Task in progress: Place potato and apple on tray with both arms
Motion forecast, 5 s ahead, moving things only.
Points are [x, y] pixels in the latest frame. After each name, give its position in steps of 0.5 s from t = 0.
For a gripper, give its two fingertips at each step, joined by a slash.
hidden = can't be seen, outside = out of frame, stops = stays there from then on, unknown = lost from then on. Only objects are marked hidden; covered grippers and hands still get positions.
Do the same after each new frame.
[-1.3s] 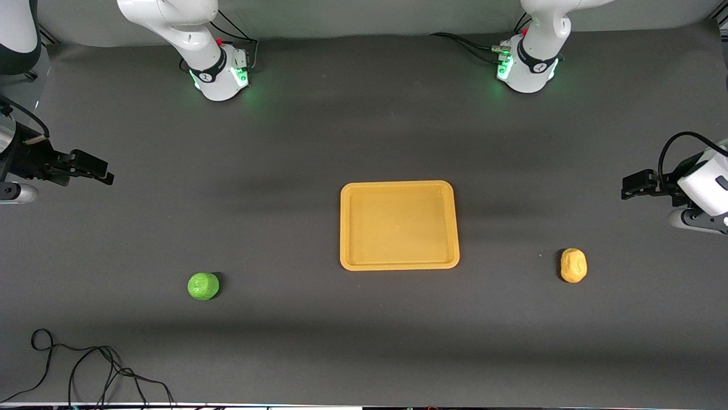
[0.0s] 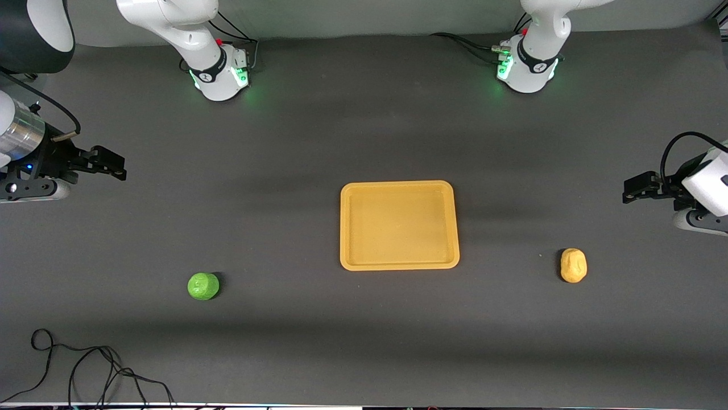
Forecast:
green apple: [204, 286] [204, 286] [204, 286] [204, 286] [204, 286] [202, 285] [193, 281] [185, 276] [187, 264] [217, 229] [247, 193]
yellow potato: [573, 265] [573, 265] [573, 265] [573, 265] [573, 265] [573, 265] hidden hidden hidden hidden [442, 228]
robot's left gripper: [627, 199]/[674, 206] [627, 200]/[674, 206] [624, 201]/[670, 208] [580, 234]/[615, 240] [565, 256]/[595, 262] [563, 259]/[581, 263] [506, 252]/[526, 253] [438, 240]/[457, 239] [430, 229]/[449, 228] [432, 228]/[463, 227] [513, 225]/[550, 224]
robot's right gripper: [78, 179]/[123, 176] [82, 177]/[122, 175] [73, 209]/[115, 207] [104, 258]/[144, 255] [155, 294]/[190, 291] [176, 289]/[207, 287] [186, 288]/[214, 286] [191, 289]/[211, 288] [151, 259]/[175, 258] [124, 203]/[151, 200] [204, 187]/[230, 186]

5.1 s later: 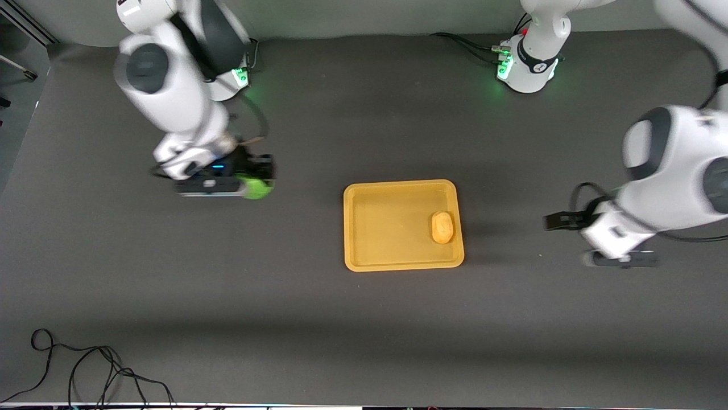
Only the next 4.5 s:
green apple: [255, 184] [365, 190] hidden hidden hidden [396, 222] stops
robot's left gripper: [547, 226]/[586, 227] [621, 202]/[667, 206] [637, 180]/[686, 184] [636, 182]/[683, 187] [635, 182]/[683, 186] [622, 182]/[670, 187] [624, 181]/[672, 186] [630, 182]/[678, 187] [629, 179]/[677, 183] [635, 181]/[684, 186]
robot's right gripper: [237, 184]/[263, 184] [356, 188]/[381, 191] [382, 197]/[404, 200] [387, 215]/[407, 218] [382, 221]/[409, 225] [349, 209]/[385, 217] [228, 198]/[271, 203] [112, 185]/[157, 186] [55, 183]/[98, 185] [57, 183]/[100, 185]

